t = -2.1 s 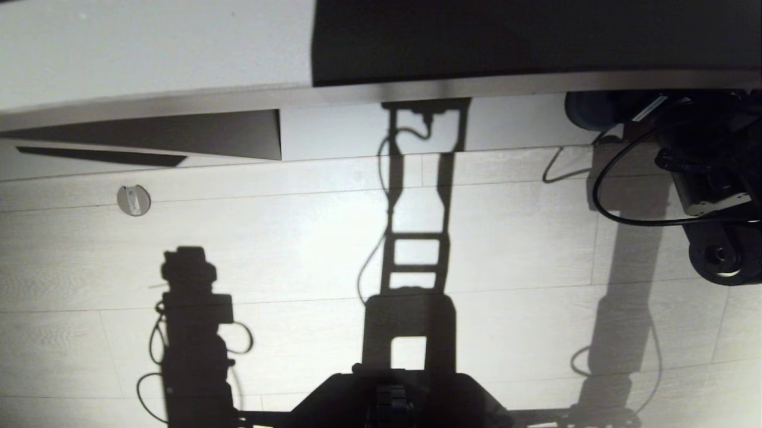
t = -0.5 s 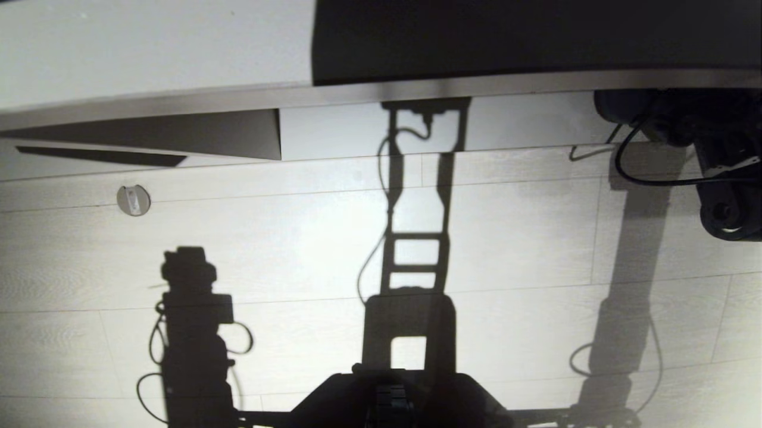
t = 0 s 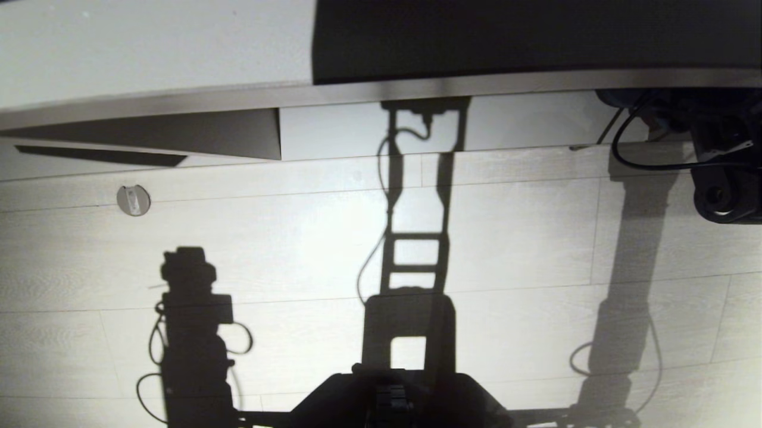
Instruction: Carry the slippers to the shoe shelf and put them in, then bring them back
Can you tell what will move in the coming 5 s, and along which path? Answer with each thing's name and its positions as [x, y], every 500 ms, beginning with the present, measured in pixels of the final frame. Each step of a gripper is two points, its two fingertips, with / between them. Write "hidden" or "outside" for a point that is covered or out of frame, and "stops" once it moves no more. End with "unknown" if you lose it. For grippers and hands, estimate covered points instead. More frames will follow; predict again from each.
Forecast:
dark gray slipper: [612, 45] [613, 45] [615, 46] [620, 49] [635, 55] [654, 64] [676, 104] [699, 144] [721, 195] [743, 319] [705, 426]
dark gray slipper: [679, 46] [680, 46] [682, 47] [689, 50] [706, 57] [726, 65] hidden hidden hidden hidden [750, 369]
robot's right gripper: [655, 15]/[726, 24] [654, 17]/[725, 26] [658, 18]/[723, 26] [684, 19]/[706, 22] [706, 13]/[708, 14] [707, 30]/[710, 30] [680, 102]/[682, 102] [700, 118]/[702, 118] [755, 185]/[757, 185] outside outside

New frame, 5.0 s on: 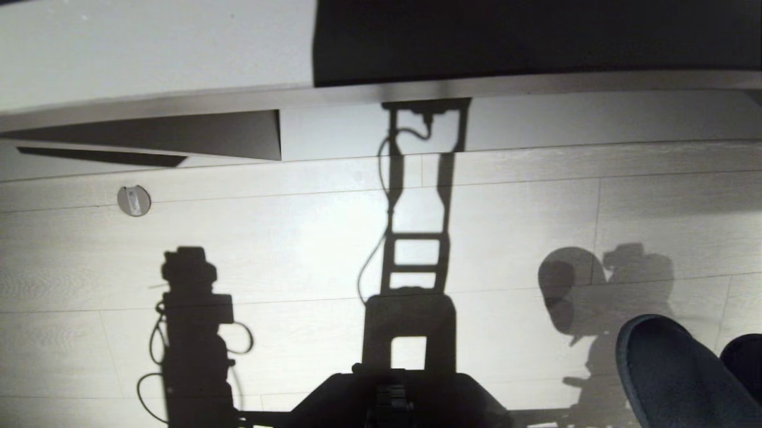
dark gray slipper: [705, 426] [721, 423] stops

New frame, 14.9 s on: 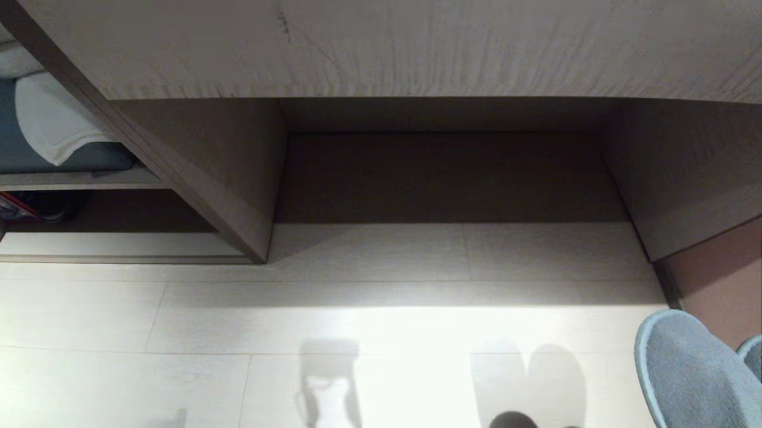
dark gray slipper: [722, 423] [722, 423] [722, 423] [722, 423] [722, 423] [721, 423] [721, 423] [720, 423] [729, 404] [744, 367] [751, 297]

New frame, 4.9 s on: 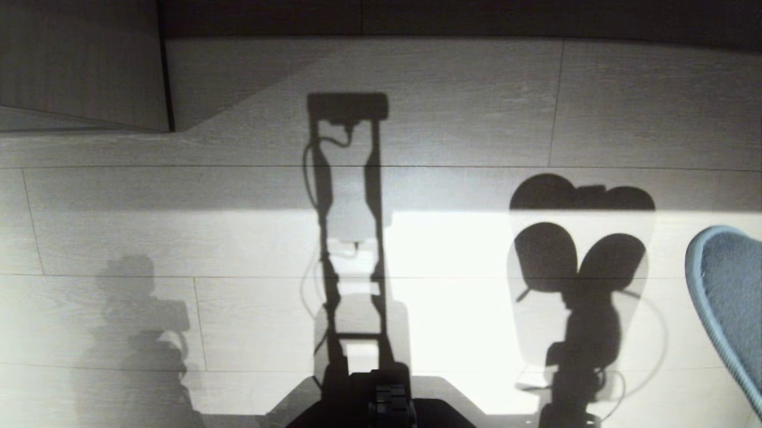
dark gray slipper: [756, 340] [724, 208] [674, 126] [656, 60] [630, 49] [601, 59] [592, 68] stops
dark gray slipper: hidden hidden [748, 131] [732, 71] [706, 58] [681, 65] [669, 72] stops
robot's right gripper: outside outside [731, 113]/[734, 113] [712, 40]/[714, 40] [681, 25]/[683, 25] [653, 44]/[655, 44] [633, 62]/[635, 62] [632, 63]/[634, 63] [634, 54]/[656, 53] [624, 49]/[681, 45] [618, 71]/[687, 66]

